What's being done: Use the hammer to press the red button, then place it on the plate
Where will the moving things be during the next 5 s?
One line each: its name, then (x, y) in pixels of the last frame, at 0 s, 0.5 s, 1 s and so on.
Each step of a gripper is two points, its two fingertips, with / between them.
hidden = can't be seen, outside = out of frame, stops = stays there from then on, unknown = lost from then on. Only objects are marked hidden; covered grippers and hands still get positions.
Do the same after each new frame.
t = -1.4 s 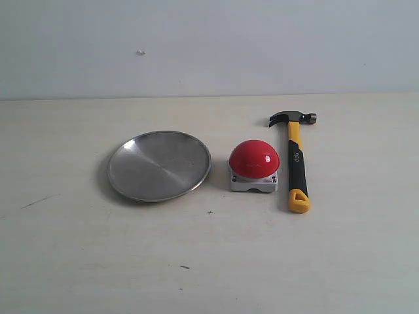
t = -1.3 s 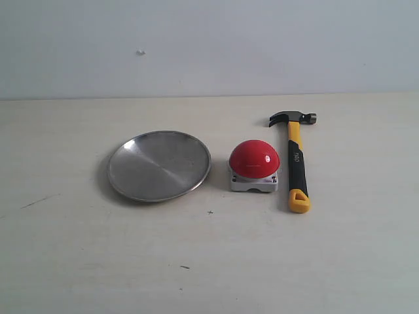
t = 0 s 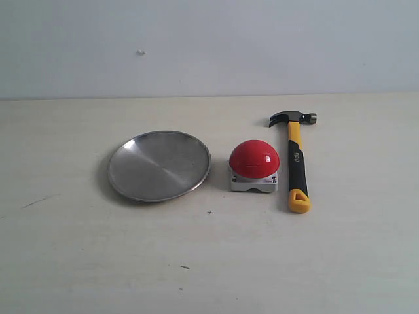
robot's right gripper: outside outside outside outside outside outside outside outside outside outside (384, 80)/(386, 80)

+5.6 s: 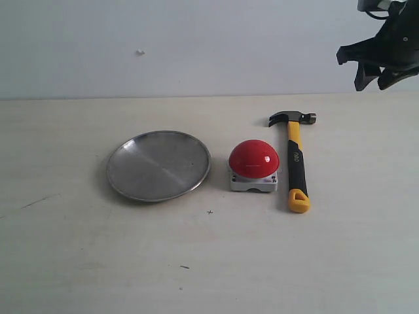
black and yellow claw hammer: (296, 159) (296, 159) (296, 159) (296, 159) (296, 159) (296, 159) (296, 159) (296, 159) (296, 159) (302, 160) (304, 161)
robot's right gripper: (353, 89)/(377, 89) (353, 100)/(383, 100) (289, 103)/(316, 106) (287, 115)/(315, 116) (283, 118)/(312, 120) (284, 125)/(313, 127) (278, 122)/(307, 124) (278, 129)/(306, 131) (277, 129)/(304, 131) (284, 132)/(298, 132) (282, 134)/(301, 134)

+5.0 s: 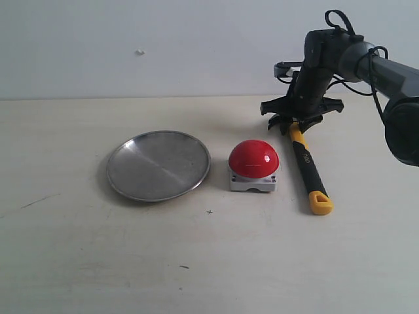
black and yellow claw hammer: (304, 161) (304, 161) (304, 161) (304, 161) (309, 161) (312, 157) (314, 152) (327, 157) (348, 169) (319, 151) (283, 162)
robot's right gripper: (282, 134)/(301, 134) (285, 137)/(305, 135) (286, 137)/(305, 135) (286, 136)/(305, 135) (288, 135)/(301, 134) (287, 137)/(300, 135) (287, 125)/(301, 124) (293, 118)/(307, 117) (320, 127)/(334, 129) (319, 95)/(328, 103) (308, 78)/(312, 89)

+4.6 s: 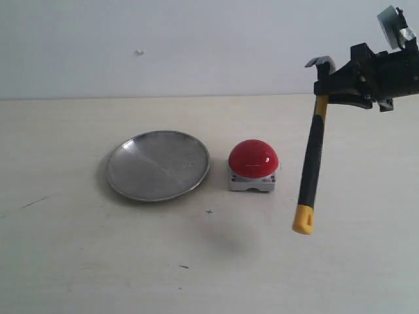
black and yellow claw hammer: (313, 147) (276, 166) (239, 185) (224, 193) (213, 199) (203, 205) (203, 205) (203, 205) (203, 200) (200, 182) (195, 160)
robot's left gripper: outside outside outside outside outside outside outside outside outside (3, 157)/(4, 157) (68, 161)/(96, 166)
robot's right gripper: (312, 87)/(319, 96) (302, 87)/(307, 98) (238, 114)/(244, 121) (193, 126)/(201, 131) (192, 130)/(200, 135) (192, 130)/(200, 135) (192, 130)/(200, 135) (193, 131)/(200, 135) (194, 128)/(202, 133) (196, 119)/(205, 124) (202, 104)/(213, 111)

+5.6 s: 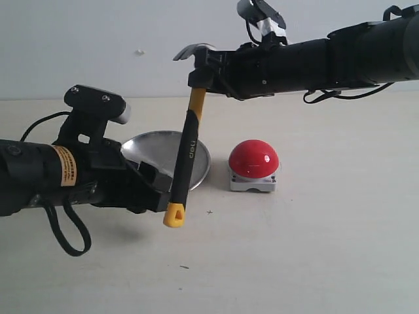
black and yellow claw hammer: (189, 134) (181, 135) (176, 137) (176, 137) (177, 137) (178, 141) (178, 151) (180, 157) (183, 158) stops
robot's left gripper: (138, 171)/(171, 187) (152, 178)/(190, 195) (166, 171)/(203, 187) (169, 184)/(205, 200) (184, 177)/(204, 185) (184, 180)/(199, 186) (178, 189)/(192, 195) (177, 184)/(190, 191) stops
robot's right gripper: (187, 78)/(201, 84) (178, 78)/(192, 84) (173, 78)/(187, 84) (172, 78)/(186, 84) (172, 78)/(186, 84) (172, 79)/(185, 85) (175, 95)/(192, 103) (190, 109)/(210, 116) (199, 115)/(233, 121) (216, 95)/(247, 99) (342, 106)/(344, 106)

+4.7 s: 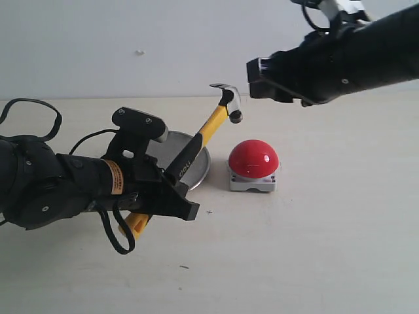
black and yellow claw hammer: (185, 158) (187, 156) (187, 155) (186, 153) (186, 146) (185, 140) (183, 138) (193, 151) (199, 161) (207, 142) (164, 133)
robot's left gripper: (176, 185)/(189, 191) (177, 182)/(191, 188) (178, 181)/(191, 187) (178, 181)/(191, 187) (179, 179)/(192, 186) (179, 179)/(192, 185) (181, 174)/(195, 178) (194, 173)/(210, 175) (192, 193)/(208, 199) (190, 170)/(205, 181) (156, 167)/(171, 178)
robot's right gripper: (248, 91)/(271, 93) (411, 119)/(411, 119) outside (396, 258)/(396, 258) (392, 264)/(392, 264) outside stops

